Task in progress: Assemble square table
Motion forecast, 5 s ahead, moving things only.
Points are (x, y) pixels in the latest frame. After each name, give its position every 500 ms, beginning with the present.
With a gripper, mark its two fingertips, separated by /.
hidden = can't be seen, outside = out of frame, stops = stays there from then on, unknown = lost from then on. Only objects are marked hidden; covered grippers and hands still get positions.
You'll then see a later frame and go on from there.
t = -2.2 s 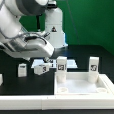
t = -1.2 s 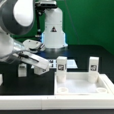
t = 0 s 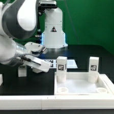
white table leg: (41, 68) (38, 54) (38, 54) (37, 56) (64, 54) (80, 56) (95, 62) (99, 67) (103, 72) (105, 76) (104, 78)
gripper: (39, 65)/(43, 67) (35, 53)/(40, 54) (35, 52)/(41, 52) (35, 55)/(42, 54) (62, 51)/(72, 51) (75, 53)/(85, 53) (90, 60)/(100, 60) (95, 66)/(105, 66) (97, 72)/(107, 72) (98, 74)/(108, 74) (98, 76)/(108, 77)

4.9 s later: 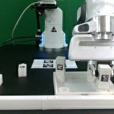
gripper: (98, 76)/(108, 76) (98, 77)/(108, 77) (90, 69)/(113, 69) (97, 69)/outside (98, 71)/outside (101, 71)/(112, 72) (101, 72)/(108, 74) (100, 72)/(107, 75) (93, 69)/outside (92, 73)/outside (98, 73)/(109, 74)

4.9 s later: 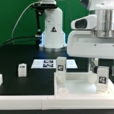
white table leg: (103, 79) (102, 79) (103, 79) (104, 80) (105, 80) (105, 80) (104, 80) (104, 80) (104, 81) stops
gripper: (98, 73)/(109, 74) (98, 72)/(106, 75) (101, 72)/(105, 76) (95, 72)/outside (94, 73)/outside (100, 74)/(111, 76) (102, 73)/(109, 76) (107, 74)/(109, 78) (102, 72)/outside (98, 73)/outside (98, 74)/outside

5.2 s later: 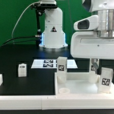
white table leg: (106, 81) (105, 81) (105, 81) (104, 81) (104, 81) (104, 81) (103, 81) (104, 81) (100, 80) stops
white square tabletop: (82, 84) (82, 84) (82, 84) (82, 84) (82, 84) (82, 84) (82, 84) (82, 84) (80, 83) stops
gripper: (100, 74)/(113, 76) (99, 74)/(106, 76) (101, 73)/(102, 76) (97, 72)/(110, 77) (94, 73)/outside (98, 75)/(112, 77) (101, 75)/(108, 77) (105, 74)/(106, 78) (103, 75)/(102, 78) (104, 72)/(102, 76) (103, 65)/(102, 70)

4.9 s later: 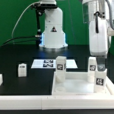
gripper: (103, 65)/(102, 70) (97, 63)/(99, 67) (85, 58)/(92, 60) (65, 57)/(80, 58) (56, 57)/(76, 57) (32, 61)/(52, 60) (29, 62)/(49, 61) (23, 63)/(42, 63) (16, 65)/(34, 64) (13, 66)/(31, 65) (9, 67)/(27, 66)

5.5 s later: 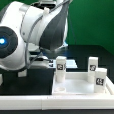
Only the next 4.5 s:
white table leg: (22, 70) (22, 70) (22, 67) (19, 63) (21, 58) (34, 52) (48, 51) (57, 53) (60, 58) (62, 69)
gripper: (15, 66)/(31, 67) (16, 68)/(29, 68) (17, 64)/(25, 64) (14, 59)/(22, 59) (20, 52)/(29, 52) (34, 51)/(43, 50) (34, 46)/(43, 47) (54, 49)/(64, 49) (54, 55)/(64, 55) (57, 66)/(66, 66)

